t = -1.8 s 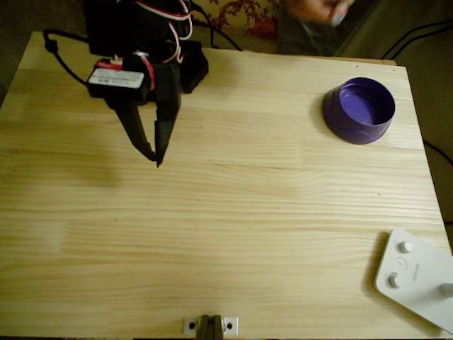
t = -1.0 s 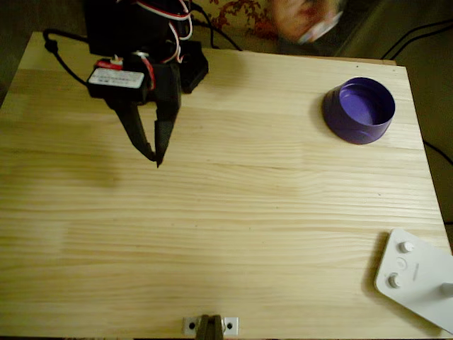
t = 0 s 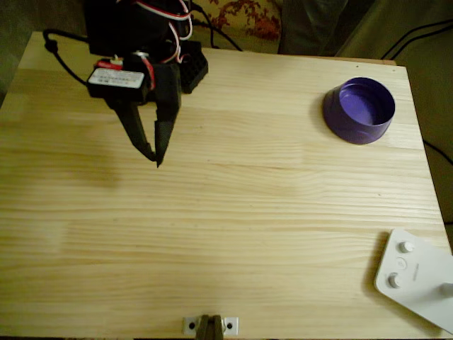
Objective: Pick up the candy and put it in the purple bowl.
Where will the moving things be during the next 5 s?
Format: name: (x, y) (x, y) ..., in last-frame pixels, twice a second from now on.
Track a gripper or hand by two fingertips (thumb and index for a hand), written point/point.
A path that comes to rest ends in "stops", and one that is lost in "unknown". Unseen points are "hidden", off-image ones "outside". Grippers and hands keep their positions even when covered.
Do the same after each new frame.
wrapped candy: hidden hidden (261, 151) (263, 164) (267, 156) (268, 151) stops
human hand: outside outside (263, 120)/(256, 134) (282, 73)/(273, 85) (270, 147)/(269, 161) (300, 101)/(292, 115) (319, 73)/(306, 86) outside outside outside outside

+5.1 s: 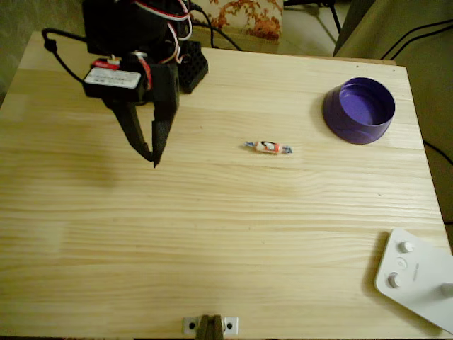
gripper: (158, 167)/(158, 167) (158, 167)/(158, 167) (158, 167)/(158, 167) (158, 167)/(158, 167) (161, 163)/(161, 163) (179, 151)/(179, 151) (226, 115)/(226, 115) (271, 113)/(269, 119) (279, 116)/(265, 144) (269, 125)/(258, 156) (264, 140)/(253, 169)

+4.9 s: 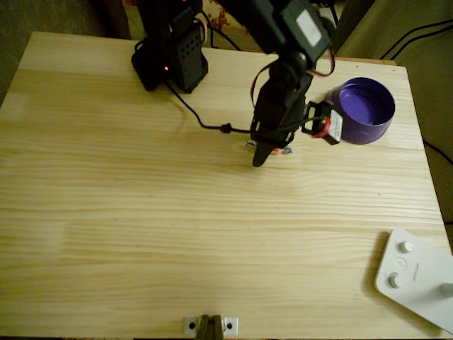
wrapped candy: (268, 147) (268, 147) (270, 142) (267, 142) (298, 117) (338, 85) (370, 65) (371, 85) (372, 92) (367, 118) (367, 118)
gripper: (264, 138)/(253, 167) (265, 140)/(254, 165) (272, 139)/(269, 147) (273, 139)/(270, 146) (287, 130)/(282, 137) (354, 54)/(354, 62) (367, 70)/(369, 78) (373, 83)/(374, 90) (374, 85)/(376, 92) (375, 85)/(379, 103) (368, 79)/(368, 80)

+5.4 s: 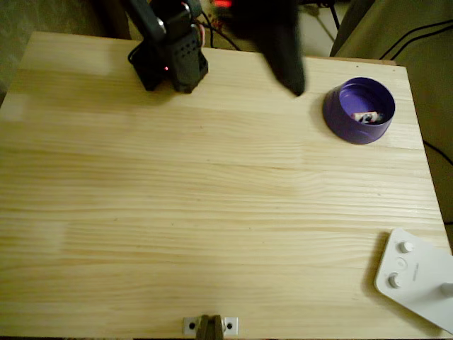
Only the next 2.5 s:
gripper: (304, 96)/(304, 96) (170, 159)/(170, 159) (158, 164)/(158, 164) stops

